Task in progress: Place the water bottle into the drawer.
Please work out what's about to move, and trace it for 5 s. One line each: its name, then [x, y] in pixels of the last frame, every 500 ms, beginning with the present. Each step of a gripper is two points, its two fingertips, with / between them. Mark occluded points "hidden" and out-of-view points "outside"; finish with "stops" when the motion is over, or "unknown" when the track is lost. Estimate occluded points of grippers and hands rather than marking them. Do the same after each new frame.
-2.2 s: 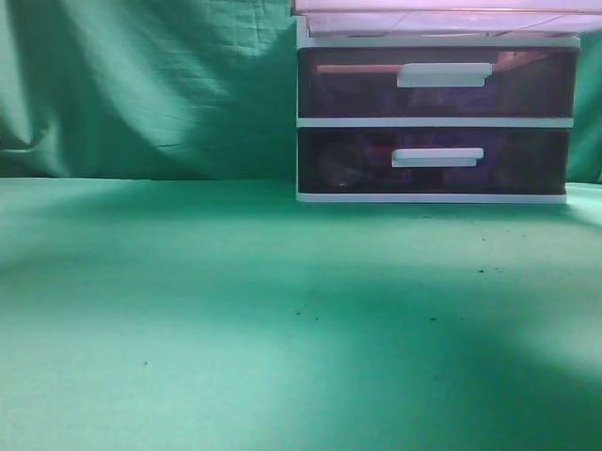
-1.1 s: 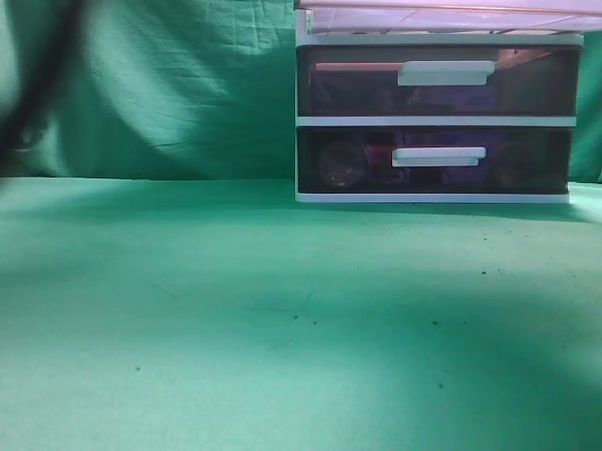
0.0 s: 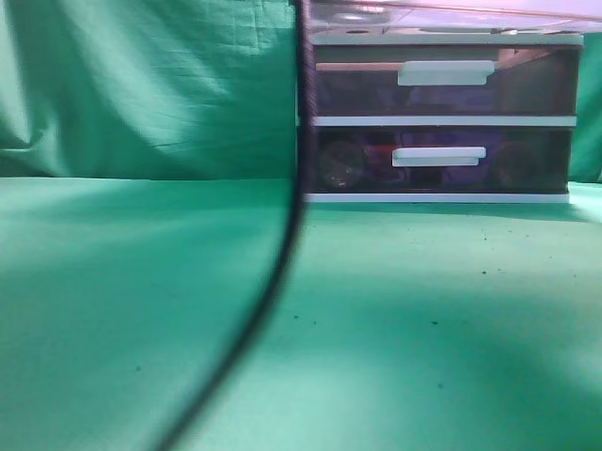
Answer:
translucent purple drawer with white handle: [450, 12] [450, 12] [448, 13] [446, 13] [445, 13] [444, 14] [439, 15] stops
clear water bottle: [356, 9] [365, 8] [405, 8] [421, 8] [412, 8] hidden [405, 18] stops
black robot gripper: outside outside outside outside outside [500, 5]/[514, 9] [445, 1]/[481, 19] [448, 0]/[480, 13] [450, 0]/[480, 8] outside outside

